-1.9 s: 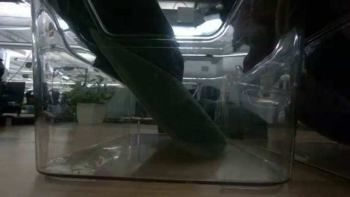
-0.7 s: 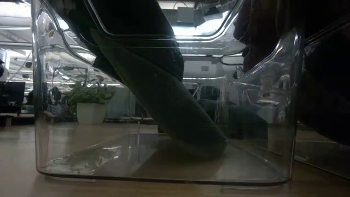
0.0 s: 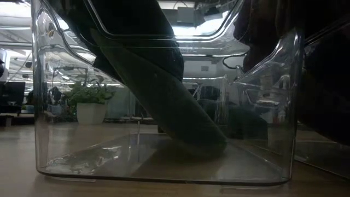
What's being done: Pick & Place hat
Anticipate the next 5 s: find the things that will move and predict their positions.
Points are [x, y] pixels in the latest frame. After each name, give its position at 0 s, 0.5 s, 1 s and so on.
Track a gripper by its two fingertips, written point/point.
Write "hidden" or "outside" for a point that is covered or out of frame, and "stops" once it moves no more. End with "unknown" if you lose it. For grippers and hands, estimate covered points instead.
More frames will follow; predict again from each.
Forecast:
dark green baseball cap: [220, 117] [220, 117] [218, 115] [214, 113] [207, 109] [200, 99] [189, 79] [181, 53] [174, 30] [176, 18] [172, 5]
black robot gripper: [246, 100]/[261, 100] [241, 105]/[253, 105] [239, 105]/[246, 105] [235, 104]/[241, 104] [223, 96]/[229, 96] [211, 82]/[216, 82] [200, 57]/[205, 57] [191, 29]/[197, 29] [184, 5]/[190, 5] outside outside

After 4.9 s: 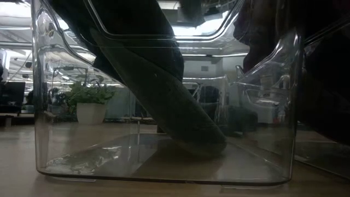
dark green baseball cap: [179, 4] [145, 12] [131, 26] [153, 20] [162, 24] [159, 27] [134, 30] [139, 43] [152, 57] [158, 63] [156, 63]
black robot gripper: outside outside outside outside outside outside outside [164, 5]/[170, 5] [174, 17]/[179, 17] [179, 22]/[188, 22] [177, 23]/[196, 23]

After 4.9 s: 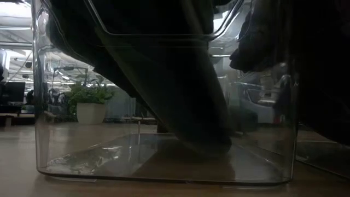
dark green baseball cap: [211, 121] [211, 121] [211, 121] [211, 120] [212, 119] [213, 117] [213, 116] [206, 107] [192, 85] [182, 55] [176, 44]
black robot gripper: [175, 19]/[194, 19] [186, 36]/[204, 36] [196, 53]/[213, 53] [203, 68]/[219, 68] [206, 81]/[219, 81] [209, 94]/[220, 94] [211, 101]/[219, 101] [208, 91]/[213, 91] [199, 66]/[205, 66] [190, 32]/[195, 32] [183, 19]/[189, 19]

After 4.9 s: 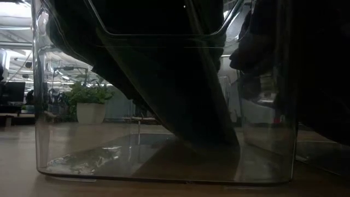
dark green baseball cap: [176, 44] hidden hidden hidden hidden hidden hidden hidden hidden [180, 14] [185, 18]

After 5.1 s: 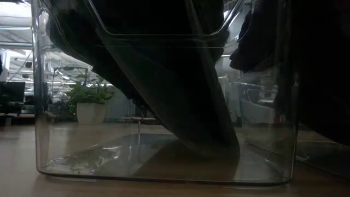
dark green baseball cap: [159, 66] [159, 66] [159, 66] [159, 68] [159, 68] [158, 69] [154, 71] stops
dark green baseball cap: [186, 19] [194, 27] [183, 20] [184, 25] [186, 28] [188, 34] [186, 44] [189, 55] [189, 56] [189, 58] [191, 62]
black robot gripper: outside outside outside outside outside outside [197, 5]/[203, 5] [200, 14]/[205, 14] [200, 15]/[205, 15] [200, 18]/[206, 18] [201, 21]/[207, 21]

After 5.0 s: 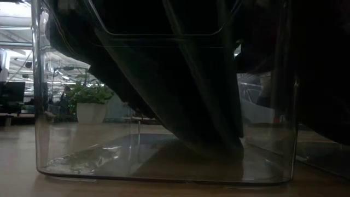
black robot gripper: [201, 21]/[207, 21] [204, 25]/[210, 25] [200, 23]/[215, 23] [197, 22]/[218, 22] outside outside outside outside outside outside outside

